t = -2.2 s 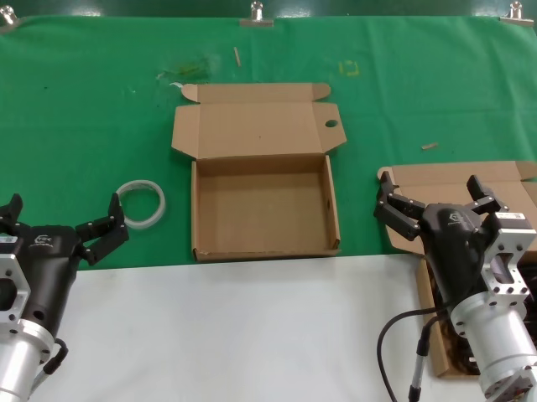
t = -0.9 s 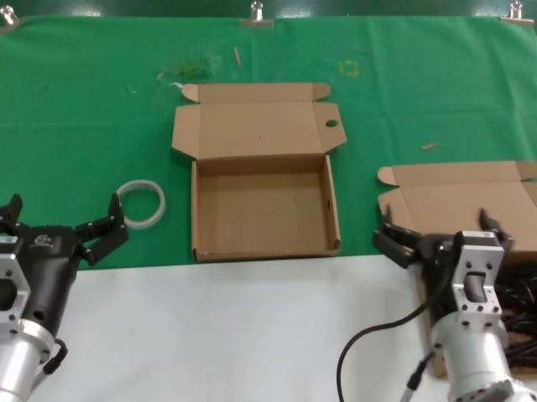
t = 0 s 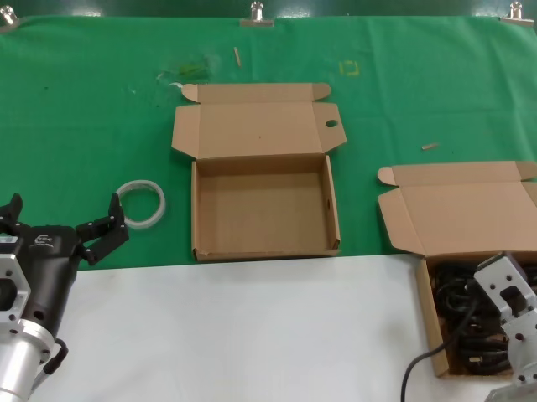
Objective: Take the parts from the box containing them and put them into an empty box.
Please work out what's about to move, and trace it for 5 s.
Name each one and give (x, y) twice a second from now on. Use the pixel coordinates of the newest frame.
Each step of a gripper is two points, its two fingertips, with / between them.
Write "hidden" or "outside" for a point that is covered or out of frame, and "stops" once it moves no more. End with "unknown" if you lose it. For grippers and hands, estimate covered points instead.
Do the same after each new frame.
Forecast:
bundled black power cord: (490, 290) (490, 290) (490, 290) (490, 290) (490, 290) (490, 290) (495, 279) stops
robot's right gripper: (497, 295)/outside (503, 320)/outside (511, 317)/outside (510, 318)/outside (510, 314)/outside (513, 305)/outside (526, 300)/(535, 284) (524, 257)/(527, 253) (516, 257)/(519, 253) (513, 280)/(521, 270) (497, 288)/(517, 261)

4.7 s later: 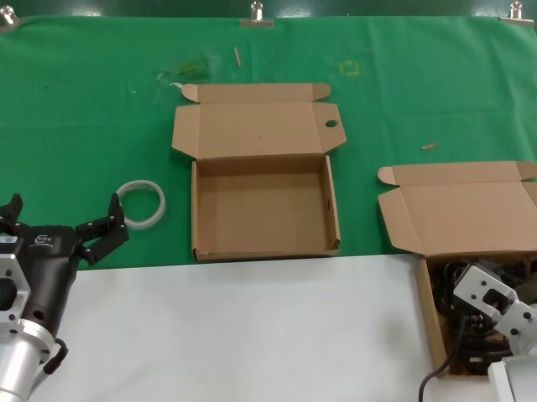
bundled black power cord: (493, 281) (493, 281) (494, 280) (497, 276) (501, 267) (504, 259) (471, 233) (413, 195) (356, 168) (299, 159) (261, 162)
robot's right gripper: (507, 285)/(522, 267) (488, 291)/(514, 255) (480, 292)/(511, 249) (494, 291)/(519, 257) (507, 277)/(517, 264) (507, 274)/(514, 266) (504, 257)/(511, 248) (421, 206)/(429, 197) (349, 173)/(355, 163) (297, 165)/(302, 155) (259, 169)/(264, 159)

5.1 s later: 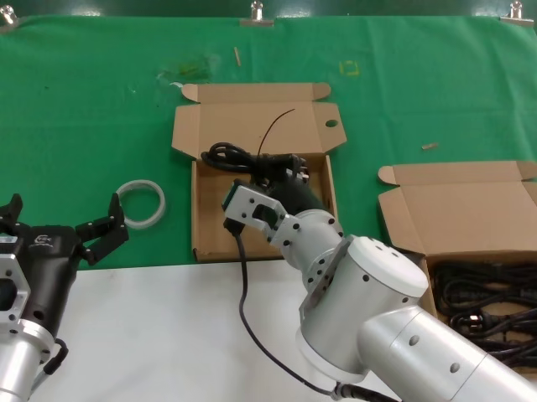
bundled black power cord: (254, 163) (262, 166) (261, 171) (245, 178) (230, 184) stops
robot's right gripper: (255, 172)/(260, 162) (255, 178)/(261, 168) (254, 182)/(264, 165) (249, 194)/(271, 156) (249, 192)/(293, 142) (264, 177)/(333, 133) (294, 163)/(375, 136) (333, 160)/(418, 148) (375, 169)/(459, 170) (387, 175)/(471, 178) (387, 175)/(471, 178)

